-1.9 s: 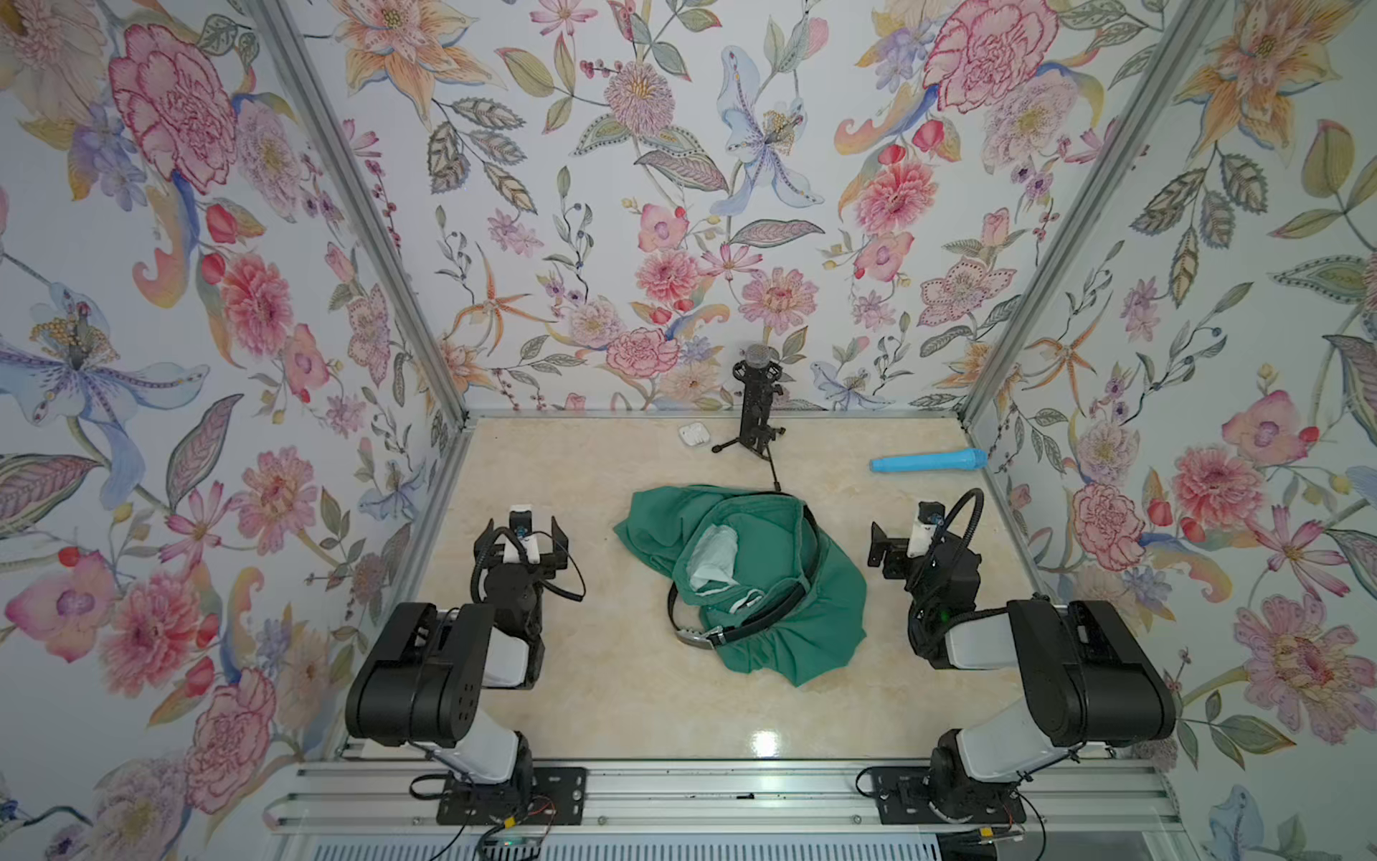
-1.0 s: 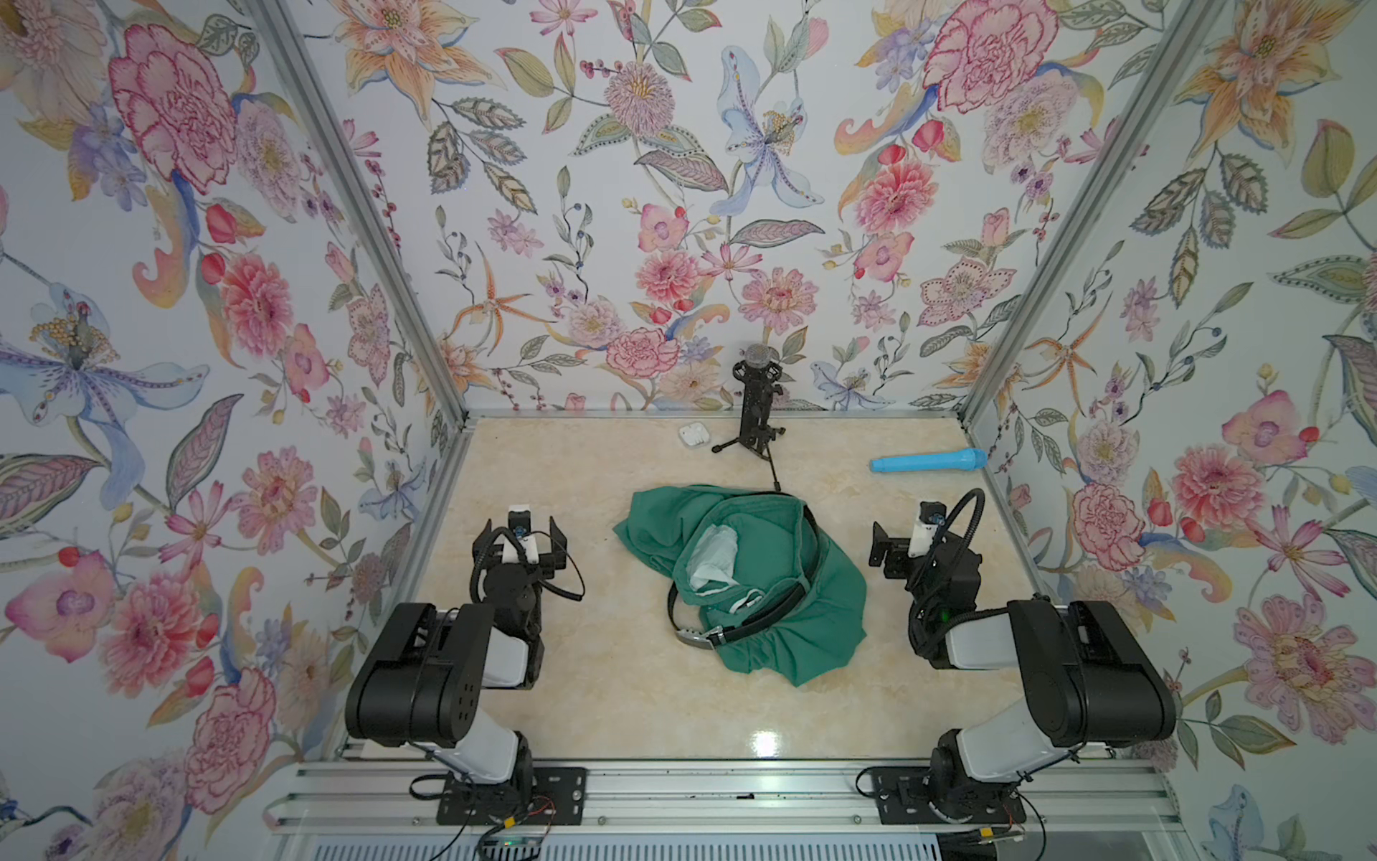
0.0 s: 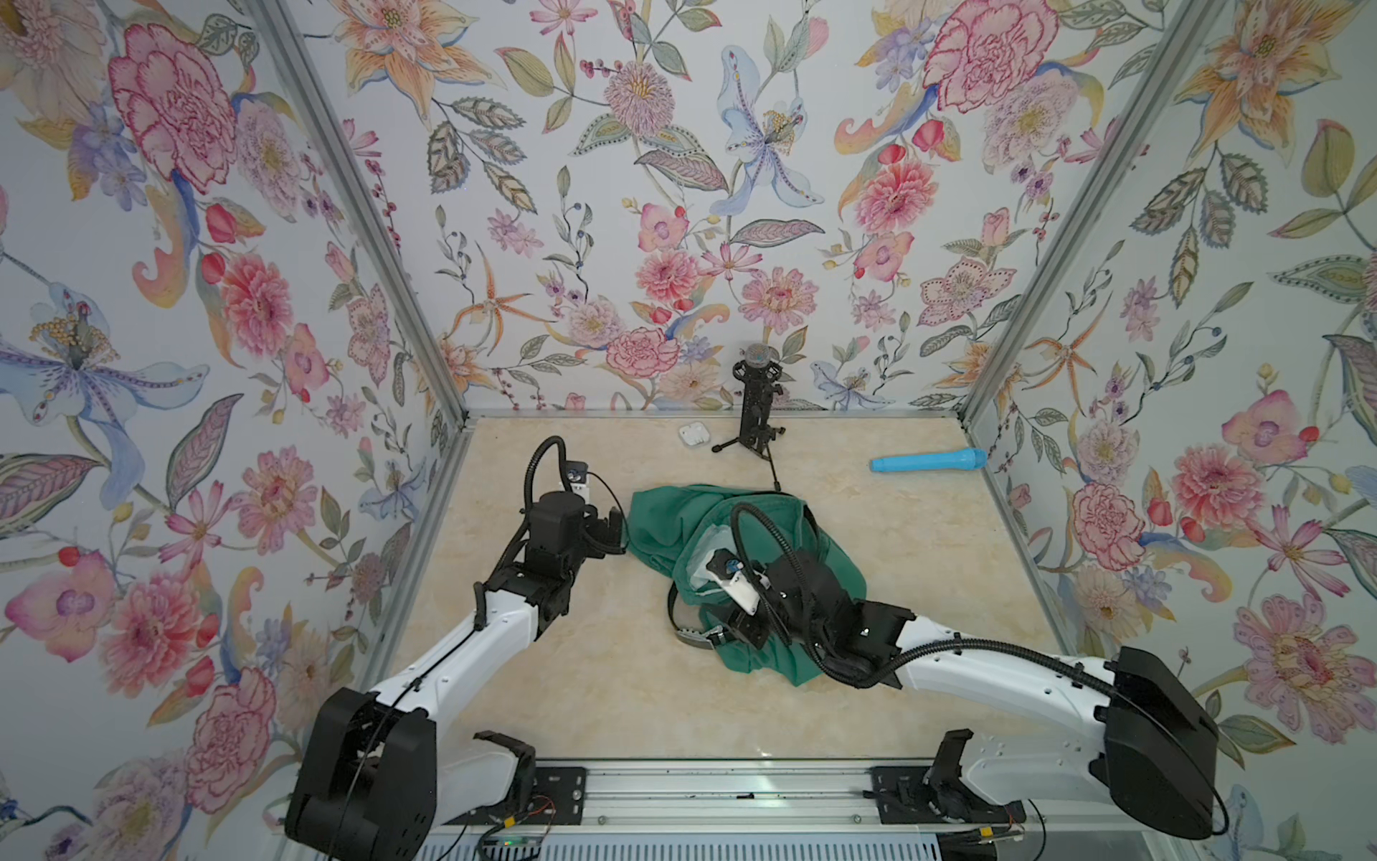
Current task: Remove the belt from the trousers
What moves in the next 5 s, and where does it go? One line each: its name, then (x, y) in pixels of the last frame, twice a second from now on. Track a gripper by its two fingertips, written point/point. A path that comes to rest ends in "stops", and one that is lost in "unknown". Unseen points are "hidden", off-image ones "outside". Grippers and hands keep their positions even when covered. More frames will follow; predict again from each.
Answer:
black belt: (744, 577) (744, 577) (744, 577) (764, 534) (762, 529) (754, 522) (738, 478) (724, 459) (710, 448) stops
green trousers: (751, 575) (751, 575) (753, 577) (753, 573) (739, 576) (732, 577) (717, 568) (705, 563) stops
robot's left gripper: (557, 505)/(613, 512) (533, 542)/(591, 546) (535, 534)/(594, 538) (598, 491)/(654, 520) (651, 469)/(699, 509) (718, 452)/(726, 461) (697, 396)/(700, 397) (688, 402)/(691, 404) (689, 413)/(691, 415) (665, 404)/(700, 419) (657, 415)/(693, 431)
robot's right gripper: (707, 603)/(725, 573) (700, 635)/(711, 605) (707, 633)/(710, 622) (724, 543)/(727, 535) (735, 525)/(735, 519) (729, 514)/(730, 507) (782, 476)/(823, 443) (707, 471)/(748, 438) (700, 415)/(718, 403) (708, 369)/(718, 363) (721, 408)/(731, 402)

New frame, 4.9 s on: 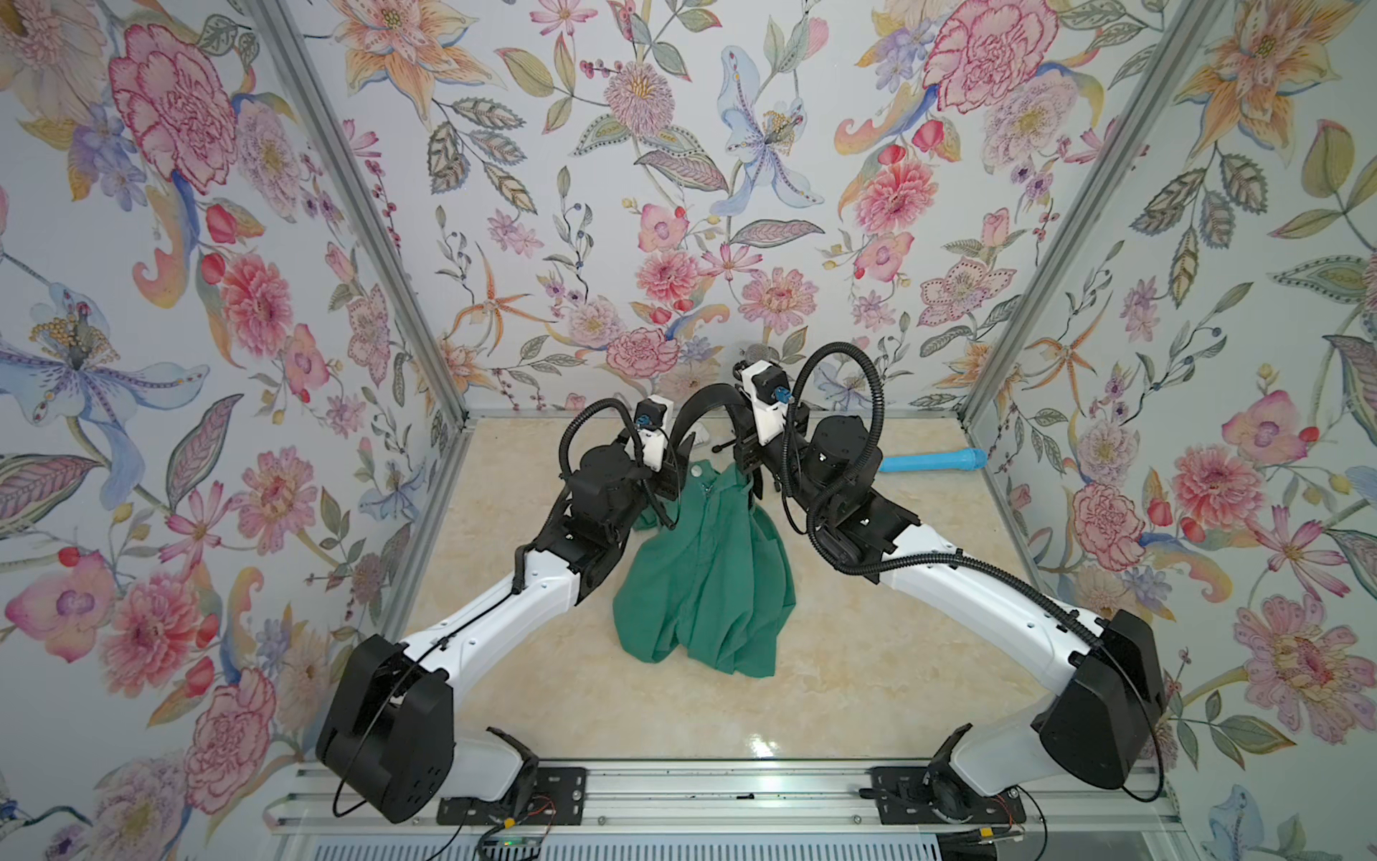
green trousers: (706, 568) (707, 574) (708, 579) (708, 581) (708, 581) (708, 581) (708, 581) (708, 581) (708, 578) (709, 575) (741, 576)
robot's left gripper: (659, 421)/(692, 434) (681, 389)/(718, 413) (710, 403)/(713, 405) (715, 405)/(717, 407) (714, 406)/(716, 408) (713, 408)/(716, 410) (712, 409)/(714, 411) (714, 409)/(716, 411) (701, 383)/(703, 385) (673, 349)/(676, 350) (618, 386)/(621, 386)
robot's right gripper: (723, 394)/(733, 388) (719, 418)/(728, 412) (708, 424)/(745, 397) (723, 430)/(751, 409) (734, 436)/(747, 427) (732, 441)/(747, 431) (739, 439)/(745, 435) (733, 445)/(738, 441) (733, 466)/(739, 463) (754, 486)/(760, 483) (790, 472)/(796, 469)

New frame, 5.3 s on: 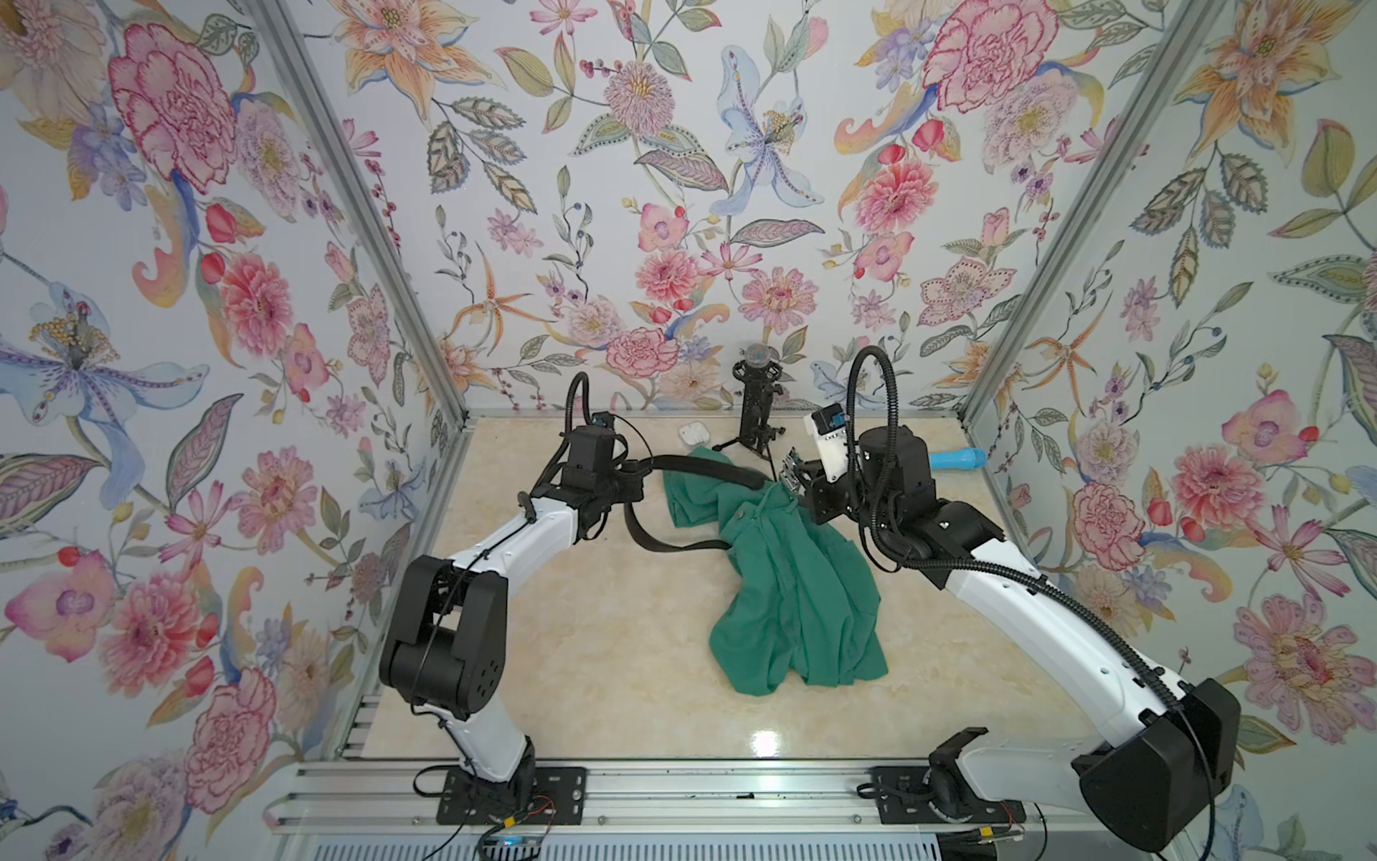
black belt: (693, 497) (701, 496) (698, 501) (684, 510) (683, 521) (686, 524) (686, 525) (688, 524) (697, 511) (729, 452) (734, 458)
green trousers: (788, 577) (800, 583) (800, 582) (795, 580) (793, 582) (792, 583) (792, 583) (791, 583) (788, 574) (779, 540) (779, 545)
robot's left gripper: (623, 474)/(643, 472) (668, 450)/(705, 480) (757, 453)/(782, 491) (766, 461)/(788, 489) (696, 483)/(715, 498) (695, 503)/(712, 517) (698, 494)/(715, 509) (703, 514)/(714, 524) (706, 505)/(712, 511) (725, 429)/(731, 438) (719, 433)/(725, 442)
robot's right gripper: (796, 470)/(802, 467) (791, 472)/(797, 469) (786, 475)/(791, 472) (786, 471)/(796, 466) (764, 497)/(791, 488) (748, 532)/(774, 524) (745, 543)/(769, 536) (745, 544)/(769, 536) (761, 522)/(793, 510) (780, 471)/(821, 447) (772, 452)/(799, 432)

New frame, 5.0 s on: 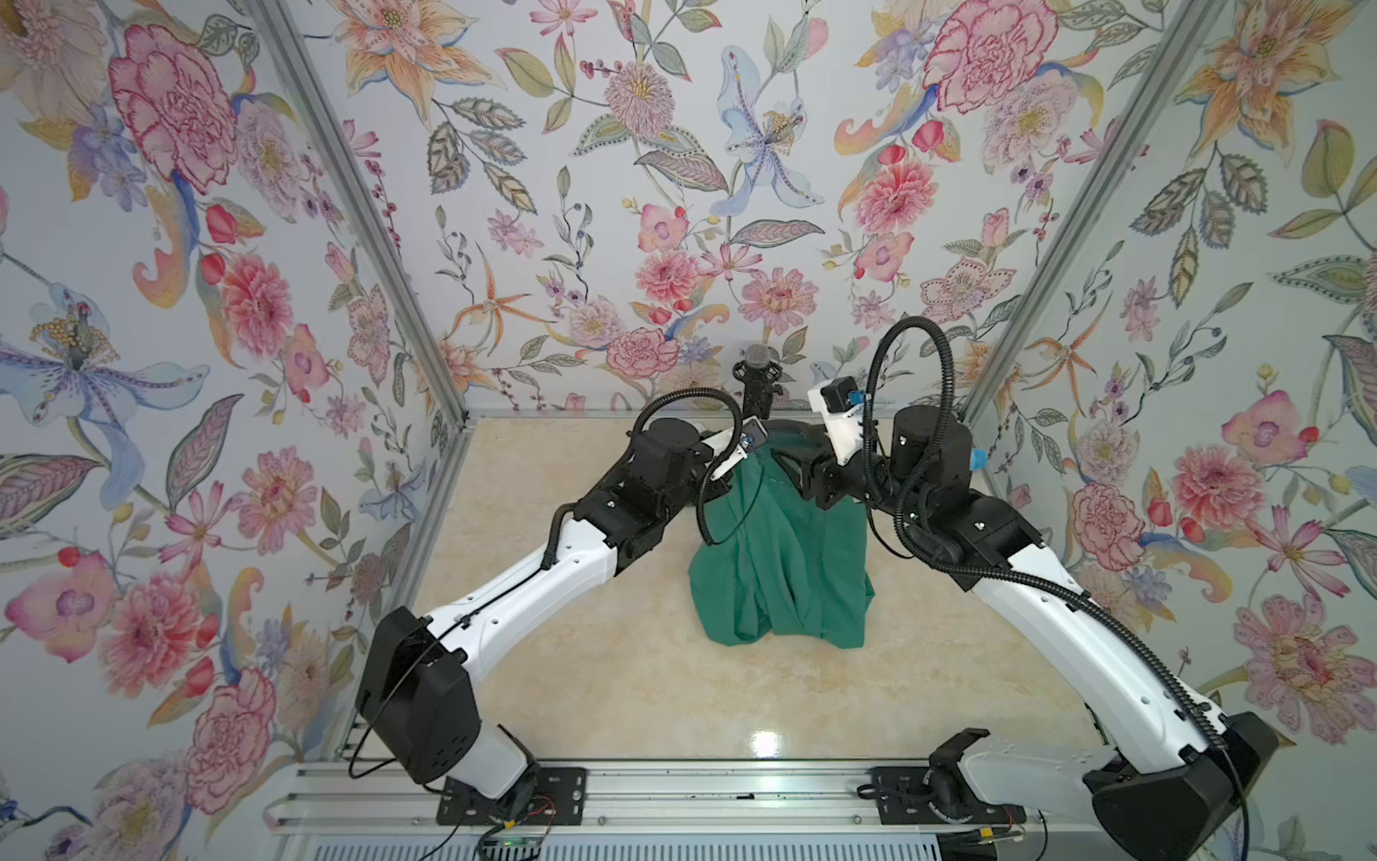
black belt: (734, 458) (721, 458) (719, 467) (710, 467) (706, 465) (699, 461) (708, 469) (712, 473) (713, 482) (707, 489) (703, 497)
robot's left gripper: (719, 433)/(725, 442) (722, 428)/(728, 437) (712, 447)/(718, 456) (704, 438)/(711, 447) (708, 438)/(715, 447) (678, 424)/(686, 432) (674, 460)/(692, 479) (734, 438)/(757, 472) (780, 450)/(781, 452) (752, 442)/(754, 445) (680, 445)/(682, 448)
robot's right gripper: (772, 452)/(799, 432) (740, 472)/(750, 468) (813, 477)/(816, 477) (787, 467)/(831, 447) (746, 459)/(783, 434) (791, 460)/(799, 456) (816, 448)/(822, 446) (800, 459)/(806, 456) (797, 466)/(802, 463) (785, 461)/(809, 450) (812, 476)/(820, 473)

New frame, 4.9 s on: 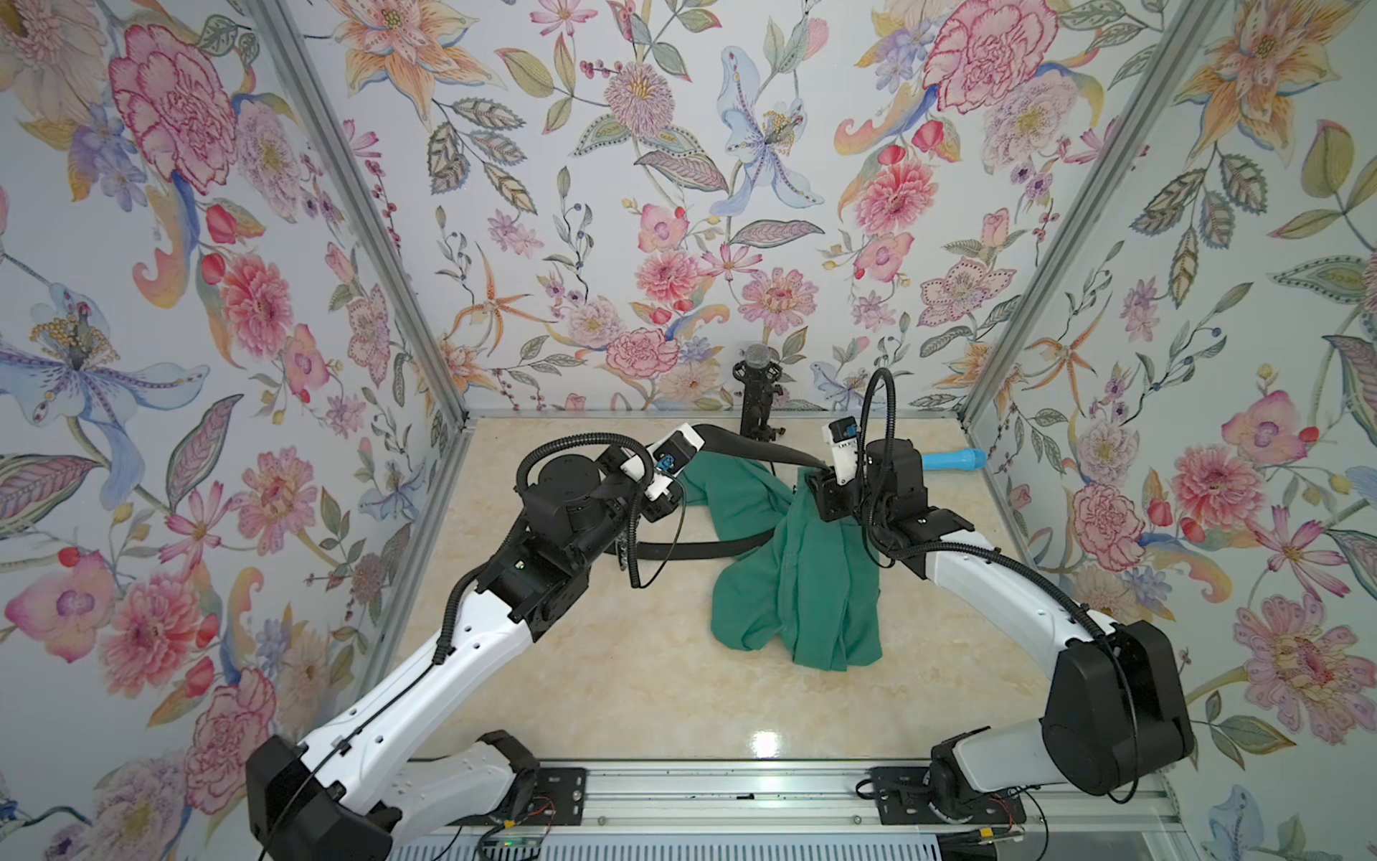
black belt: (699, 495) (720, 494) (757, 479) (760, 489) (749, 498) (720, 506) (717, 506) (719, 520) (719, 523) (700, 539) (686, 549)
robot's left gripper: (681, 433)/(683, 436) (686, 469)/(690, 473) (717, 464)/(730, 481) (802, 424)/(818, 450) (781, 448)/(783, 451) (680, 466)/(682, 468) (693, 430)/(723, 462) (785, 438)/(805, 477) (799, 437)/(809, 459) (780, 457)/(781, 460) (742, 463)/(744, 466)
robot's right gripper: (808, 477)/(825, 471) (832, 447)/(841, 445) (842, 431)/(851, 428) (814, 448)/(823, 444) (805, 451)/(822, 444) (819, 472)/(827, 470) (831, 459)/(840, 456) (817, 471)/(826, 467) (813, 472)/(822, 469) (799, 469)/(808, 466) (781, 469)/(794, 463)

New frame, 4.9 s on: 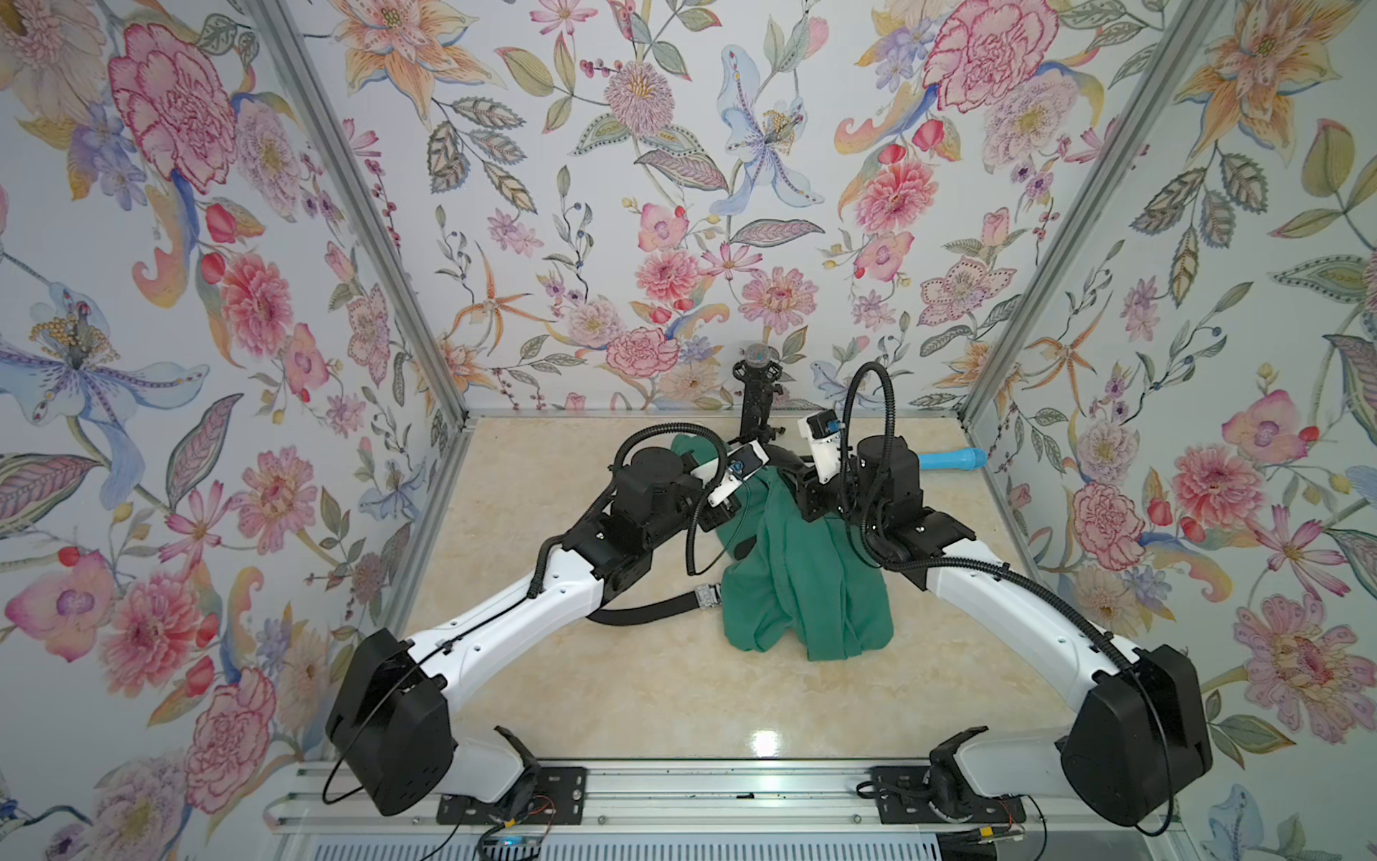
robot's left gripper: (742, 460)/(744, 463) (742, 462)/(749, 473) (780, 429)/(794, 456) (794, 438)/(809, 474) (802, 443)/(816, 480) (804, 456)/(815, 492) (803, 460)/(810, 483) (798, 471)/(799, 474) (776, 474)/(778, 477) (753, 478)/(755, 481) (750, 475)/(752, 478)
robot's right gripper: (781, 469)/(796, 461) (795, 468)/(804, 464) (811, 471)/(820, 467) (812, 478)/(821, 475) (814, 480)/(824, 477) (816, 480)/(826, 477) (816, 480)/(826, 477) (808, 485)/(826, 480) (788, 488)/(806, 481) (778, 489)/(789, 483) (776, 482)/(787, 477)

